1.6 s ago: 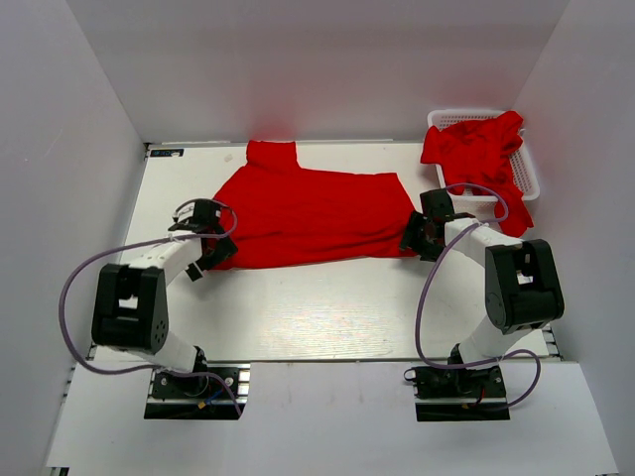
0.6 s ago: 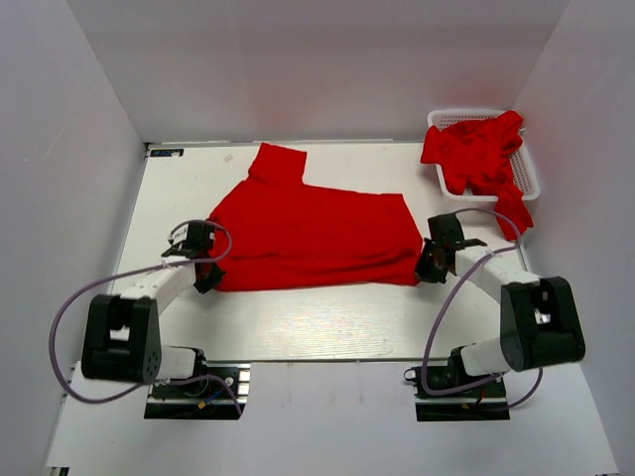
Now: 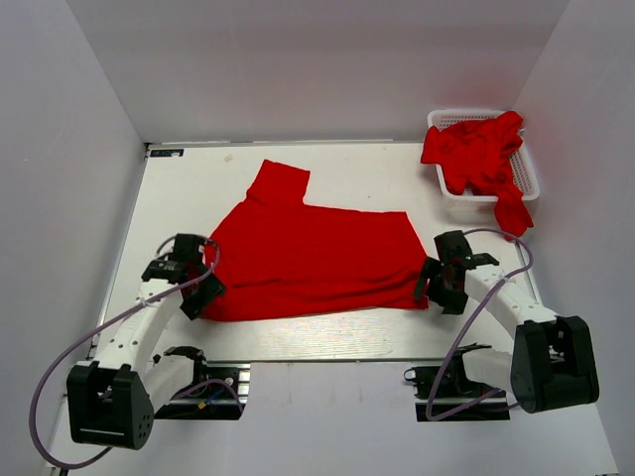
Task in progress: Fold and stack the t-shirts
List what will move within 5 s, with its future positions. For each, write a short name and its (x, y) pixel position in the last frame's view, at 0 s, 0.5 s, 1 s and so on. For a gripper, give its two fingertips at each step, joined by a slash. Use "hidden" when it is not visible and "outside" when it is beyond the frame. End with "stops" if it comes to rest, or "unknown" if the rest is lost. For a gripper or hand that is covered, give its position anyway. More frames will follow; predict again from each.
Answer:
robot's left gripper: (203, 312)/(221, 297) (205, 286)/(232, 267) (222, 281)/(249, 266) (226, 283)/(254, 269) (229, 281)/(255, 268) (221, 285)/(243, 275) (227, 282)/(242, 276) (234, 280)/(236, 279) (234, 278)/(234, 278) (233, 259)/(233, 259) (243, 229)/(243, 229)
robot's right gripper: (417, 299)/(443, 310) (400, 276)/(428, 283) (380, 280)/(405, 285) (375, 268)/(399, 276) (382, 253)/(406, 266) (403, 241)/(432, 253) (417, 249)/(447, 261) (420, 251)/(450, 264) (421, 252)/(451, 265) (422, 251)/(452, 264) (422, 248)/(453, 260)

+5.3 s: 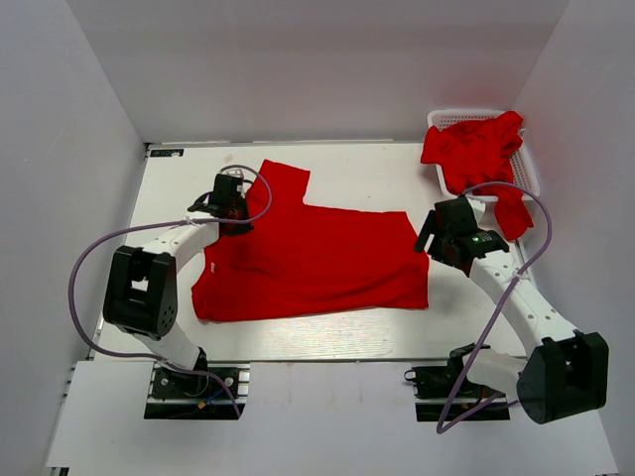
robot's left gripper: (245, 228)/(245, 228) (230, 248)/(250, 244) (236, 255)/(244, 254) (231, 253)/(247, 251) (231, 256)/(260, 253) (240, 252)/(248, 252) (247, 249)/(247, 249) (263, 230)/(263, 230) (272, 237)/(272, 237) (261, 220)/(286, 230) (240, 218)/(271, 216)
robot's right gripper: (423, 247)/(454, 259) (421, 250)/(452, 261) (421, 250)/(452, 261) (420, 251)/(451, 262) (419, 252)/(449, 263) (418, 253)/(448, 264) (417, 253)/(448, 263) (417, 254)/(448, 264) (417, 255)/(448, 264) (415, 256)/(445, 265) (384, 261)/(412, 265)

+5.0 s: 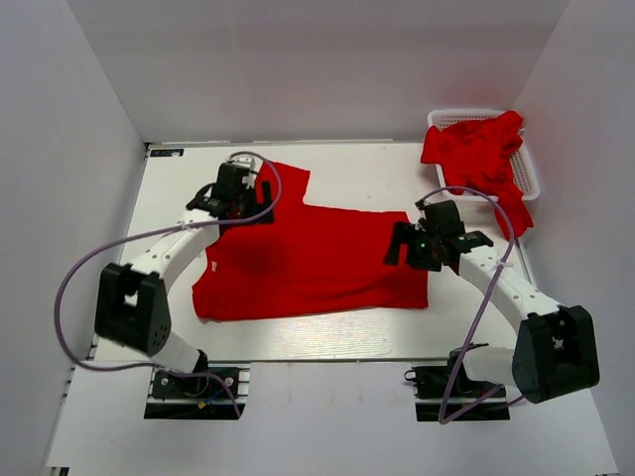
red t-shirt: (308, 256) (308, 256) (312, 253) (314, 265) (314, 277) stops
robot's left gripper: (240, 218)/(271, 217) (231, 269)/(260, 261) (218, 282)/(245, 267) (212, 297)/(237, 278) (208, 289)/(234, 268) (241, 194)/(269, 186) (251, 187)/(277, 183) (256, 186)/(276, 182) (270, 183)/(270, 183) (268, 188)/(268, 188) (268, 188)/(268, 188)
robot's right gripper: (384, 261)/(411, 265) (365, 276)/(389, 279) (380, 262)/(406, 271) (384, 272)/(409, 280) (386, 288)/(413, 293) (398, 220)/(427, 227) (405, 215)/(435, 223) (407, 218)/(436, 226) (407, 221)/(434, 228) (402, 223)/(424, 231) (404, 232)/(421, 239)

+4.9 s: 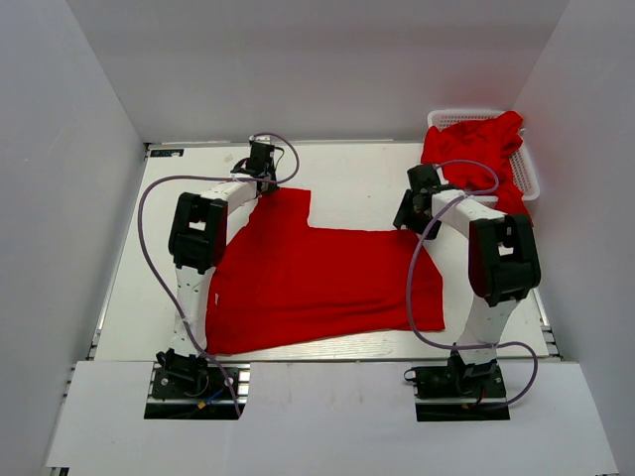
red t-shirt: (315, 279) (315, 279) (315, 279) (315, 281) (317, 286) (319, 293) (319, 298) stops
robot's left gripper: (268, 188)/(268, 188) (267, 192)/(267, 192) (269, 194)/(269, 194) (270, 193)/(270, 193) (264, 234)/(264, 234) (262, 269)/(262, 269) (257, 293)/(257, 293) (245, 321)/(271, 318) (237, 306)/(266, 299) (240, 283)/(269, 275) (243, 289)/(267, 282)
robot's right gripper: (402, 229)/(423, 237) (412, 233)/(413, 233) (412, 233)/(412, 233) (410, 229)/(410, 229) (411, 232)/(411, 232) (414, 232)/(414, 232) (419, 238)/(419, 238) (420, 256)/(425, 257) (431, 254)/(438, 256) (425, 252)/(436, 255) (422, 254)/(430, 257)

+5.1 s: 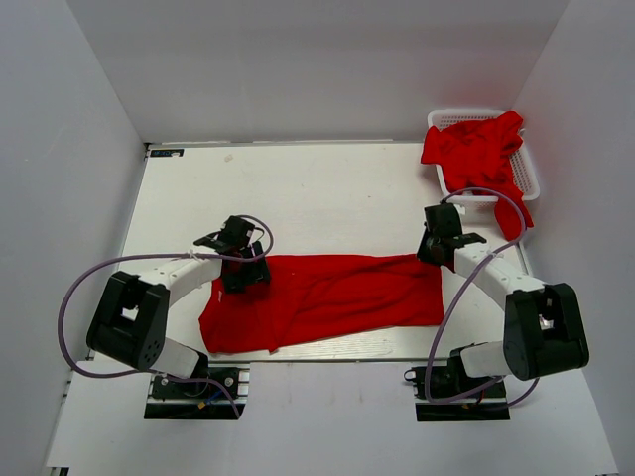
robot's left gripper: (243, 289)/(267, 281) (243, 289)/(265, 282) (243, 289)/(264, 282) (237, 279)/(260, 272) (248, 265)/(273, 260) (252, 277)/(275, 272) (252, 276)/(274, 272) (251, 276)/(271, 272) (250, 276)/(269, 272) stops
robot's right gripper: (425, 256)/(425, 256) (429, 236)/(429, 236) (426, 290)/(442, 298) (418, 260)/(446, 269) (410, 265)/(434, 267) (411, 270)/(428, 270) (430, 266)/(430, 266) (438, 245)/(438, 245) (449, 232)/(449, 232) (444, 241)/(444, 241) (453, 249)/(453, 249)

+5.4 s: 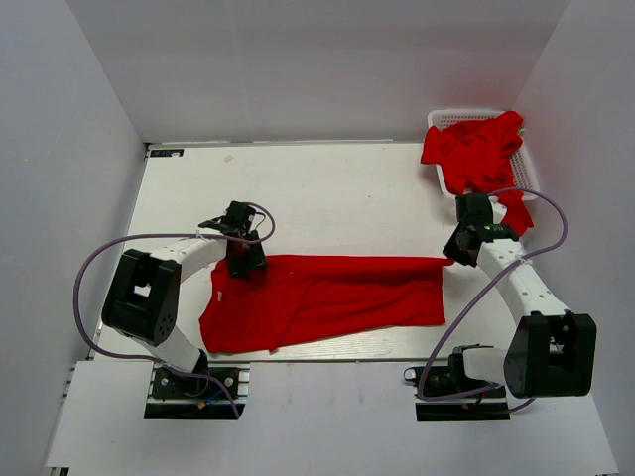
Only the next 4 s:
robot's left gripper: (246, 276)/(262, 270) (243, 276)/(259, 270) (242, 275)/(259, 270) (242, 275)/(258, 270) (242, 276)/(258, 270) (241, 275)/(257, 270) (239, 275)/(255, 269) (236, 258)/(255, 253) (237, 264)/(258, 258)
robot's right gripper: (456, 257)/(456, 257) (445, 286)/(445, 286) (447, 231)/(447, 231) (443, 267)/(443, 267) (444, 267)/(444, 267) (434, 282)/(434, 282) (438, 263)/(462, 277) (406, 254)/(431, 265) (386, 267)/(406, 278)

